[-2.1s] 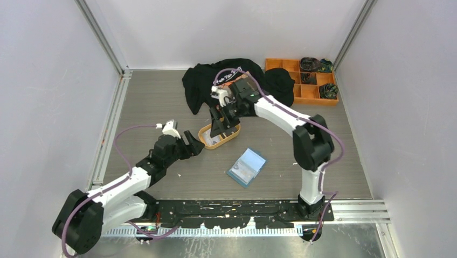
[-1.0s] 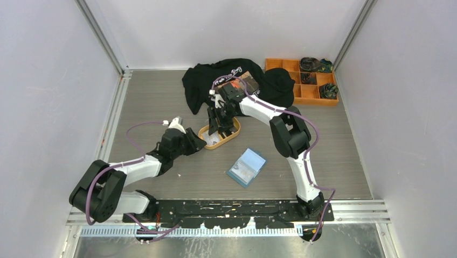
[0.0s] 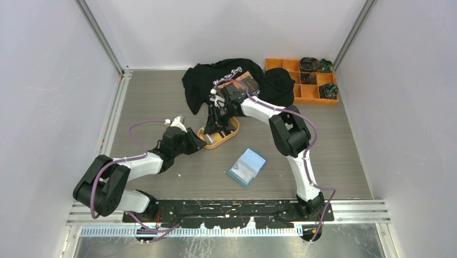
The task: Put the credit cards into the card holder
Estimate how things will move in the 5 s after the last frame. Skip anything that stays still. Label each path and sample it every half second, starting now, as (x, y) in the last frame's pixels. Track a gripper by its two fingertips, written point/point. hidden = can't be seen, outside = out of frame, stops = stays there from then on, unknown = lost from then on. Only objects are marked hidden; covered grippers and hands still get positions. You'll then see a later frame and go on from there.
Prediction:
orange credit card: hidden hidden hidden hidden (219, 132) (220, 130) (229, 129) (240, 129) (244, 130) (243, 132) (240, 134)
robot's left gripper: (203, 144)/(206, 143) (204, 143)/(207, 142) (204, 142)/(207, 140) (200, 143)/(205, 141) (197, 150)/(202, 148) (196, 150)/(201, 148) (196, 153)/(204, 149) (214, 154)/(221, 154) (229, 155)/(234, 159) (242, 145)/(245, 149) (246, 144)/(247, 144)
robot's right gripper: (204, 134)/(207, 135) (208, 136)/(213, 137) (207, 138)/(212, 139) (208, 138)/(213, 139) (212, 134)/(216, 135) (217, 131)/(218, 132) (227, 124)/(228, 124) (242, 126)/(243, 126) (247, 130)/(247, 130) (245, 131)/(246, 131) (244, 135)/(244, 134)

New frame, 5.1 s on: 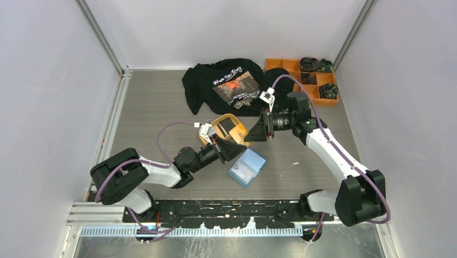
orange credit card: (239, 135) (234, 150) (239, 157) (241, 158) (246, 157) (256, 159) (256, 160) (254, 162) (248, 162) stops
robot's left gripper: (245, 145)/(246, 145) (235, 160)/(235, 161) (238, 168)/(238, 168) (240, 169)/(240, 169) (231, 165)/(235, 171) (227, 177)/(233, 176) (230, 180)/(237, 177) (230, 176)/(237, 172) (225, 168)/(232, 163) (225, 175)/(232, 171) (231, 174)/(237, 170)
robot's right gripper: (244, 139)/(246, 135) (247, 154)/(250, 142) (244, 160)/(245, 151) (243, 156)/(243, 153) (248, 153)/(248, 153) (256, 154)/(257, 154) (257, 156)/(257, 156) (255, 158)/(255, 158) (247, 162)/(247, 162) (253, 153)/(254, 153) (252, 157)/(252, 157)

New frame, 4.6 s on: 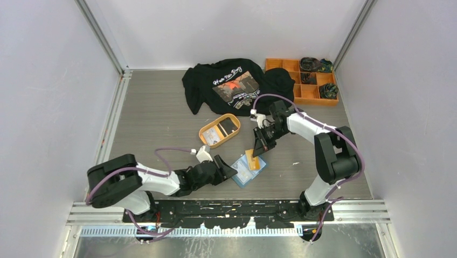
orange credit card: (253, 160) (250, 161) (251, 160) (254, 159) (257, 151) (263, 154) (267, 148) (266, 149) (260, 154) (257, 153) (255, 154)
robot's left gripper: (229, 175)/(236, 171) (230, 173)/(236, 168) (227, 168)/(235, 166) (231, 176)/(238, 173) (229, 175)/(238, 176) (245, 178)/(251, 190) (244, 175)/(248, 190) (245, 172)/(249, 185) (239, 164)/(245, 175) (231, 164)/(242, 174) (218, 170)/(230, 171)
robot's right gripper: (254, 156)/(254, 155) (251, 157)/(251, 157) (255, 156)/(255, 156) (256, 155)/(256, 155) (258, 147)/(258, 146) (264, 149)/(264, 149) (269, 144)/(269, 143) (268, 145)/(268, 145) (262, 150)/(263, 150) (258, 149)/(258, 149) (257, 151)/(257, 151)

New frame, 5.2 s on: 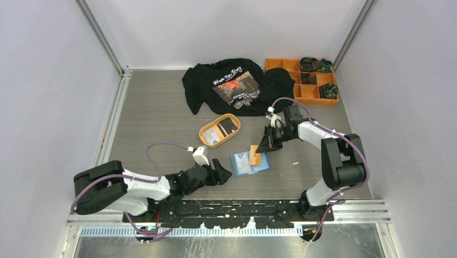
orange credit card: (255, 155) (253, 158) (252, 160) (251, 162) (251, 163) (250, 164) (250, 164) (249, 165) (249, 165) hidden hidden
robot's left gripper: (220, 172)/(231, 172) (223, 169)/(234, 168) (226, 166)/(236, 165) (227, 164)/(235, 163) (228, 163)/(235, 162) (229, 161)/(236, 161) (230, 160)/(237, 160) (228, 162)/(236, 162) (250, 166)/(257, 168) (259, 164)/(264, 165) (257, 166)/(262, 167)
robot's right gripper: (257, 152)/(257, 152) (256, 154)/(256, 154) (254, 156)/(254, 156) (253, 158)/(253, 158) (253, 159)/(254, 159) stops

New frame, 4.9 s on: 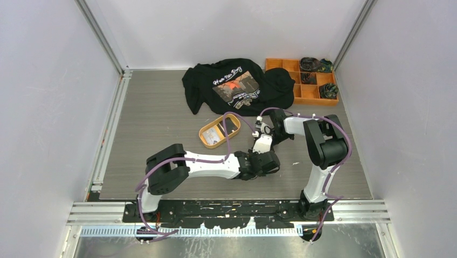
robot's left gripper: (258, 166)/(262, 167) (252, 164)/(257, 166) (258, 167)/(260, 168) (260, 167)/(262, 167) (254, 166)/(257, 166) (246, 166)/(249, 167) (233, 166)/(242, 170) (222, 160)/(232, 163) (225, 161)/(233, 162) (231, 162)/(237, 163) (220, 164)/(228, 166)
robot's right gripper: (250, 160)/(252, 161) (249, 159)/(252, 161) (249, 159)/(252, 161) (249, 159)/(252, 161) (248, 159)/(253, 161) (250, 158)/(255, 159) (254, 148)/(258, 146) (252, 165)/(252, 164) (251, 157)/(251, 157) (246, 153)/(246, 152) (248, 149)/(249, 141)

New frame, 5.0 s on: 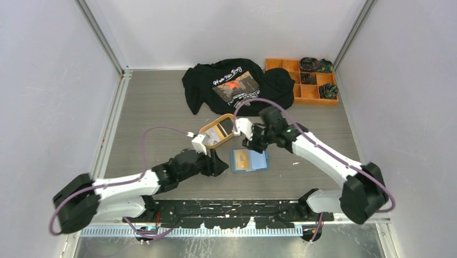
robot's left gripper: (219, 162)/(228, 164) (203, 144)/(218, 145) (212, 135)/(224, 133) (188, 138)/(205, 138) (192, 143)/(201, 140) (198, 144)/(204, 141) (201, 145)/(205, 144) stops
robot's right gripper: (247, 148)/(249, 139) (251, 149)/(256, 137) (251, 148)/(257, 137) (228, 120)/(235, 107) (206, 130)/(219, 129) (208, 130)/(218, 130) (208, 132)/(215, 132) (205, 131)/(210, 132) (204, 133)/(208, 134) (207, 137)/(211, 137) (204, 142)/(209, 142)

